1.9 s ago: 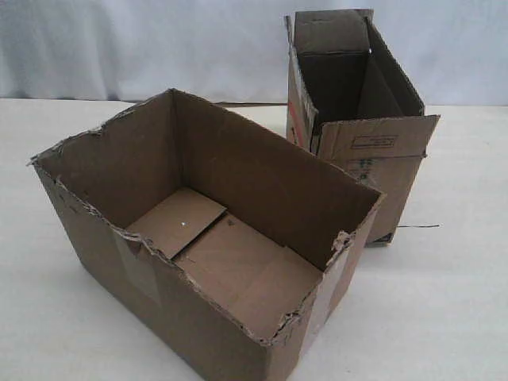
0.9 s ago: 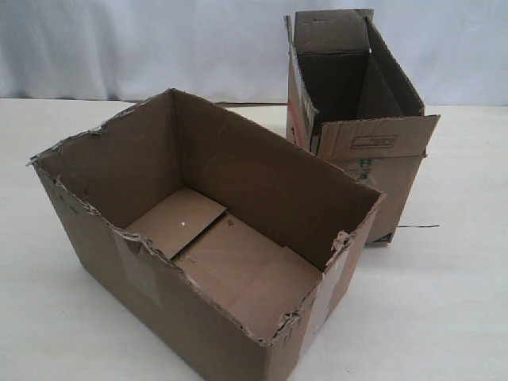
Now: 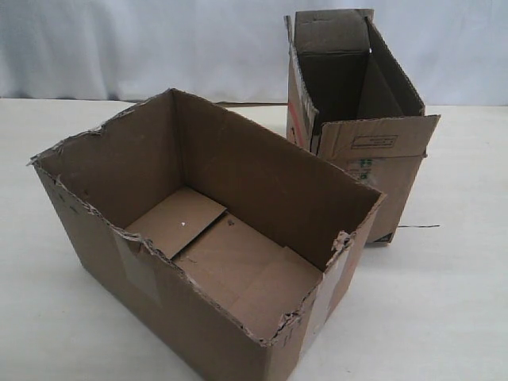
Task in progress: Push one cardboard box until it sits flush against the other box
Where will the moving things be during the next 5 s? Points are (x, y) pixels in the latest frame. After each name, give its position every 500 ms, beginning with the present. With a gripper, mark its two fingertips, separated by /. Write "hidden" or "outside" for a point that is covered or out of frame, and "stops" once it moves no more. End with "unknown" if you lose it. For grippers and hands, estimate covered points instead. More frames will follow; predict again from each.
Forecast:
wide torn cardboard box: (208, 230) (208, 230) (208, 230) (208, 230) (208, 230) (197, 222) (183, 212) (166, 192) (153, 172) (148, 164) (146, 159)
robot's left gripper: outside (130, 125)/(130, 125) (246, 176)/(246, 176) (310, 221)/(310, 221) (387, 294)/(387, 294) (336, 306)/(336, 306) (281, 274)/(281, 274) (236, 231)/(236, 231) (220, 200)/(220, 200) (201, 176)/(201, 176) (202, 154)/(202, 154)

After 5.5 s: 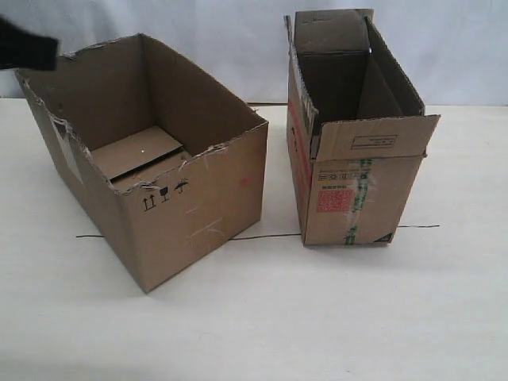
wide torn cardboard box: (144, 154) (144, 154) (144, 154) (154, 152) (177, 144) (187, 140) (198, 136) (210, 134) stops
robot's left gripper: (23, 25)/(23, 25) outside (11, 148)/(11, 148) (52, 112)/(52, 112) (88, 100)/(88, 100) (98, 68)/(98, 68) (152, 84)/(152, 84) (166, 81)/(166, 81) (140, 88)/(140, 88) (111, 106)/(111, 106) (124, 122)/(124, 122)

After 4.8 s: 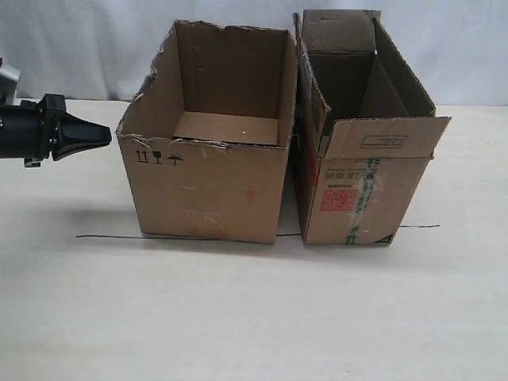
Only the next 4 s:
robot's left gripper: (120, 125)/(120, 125) (150, 118)/(150, 118) (124, 109)/(124, 109) outside outside outside outside outside outside

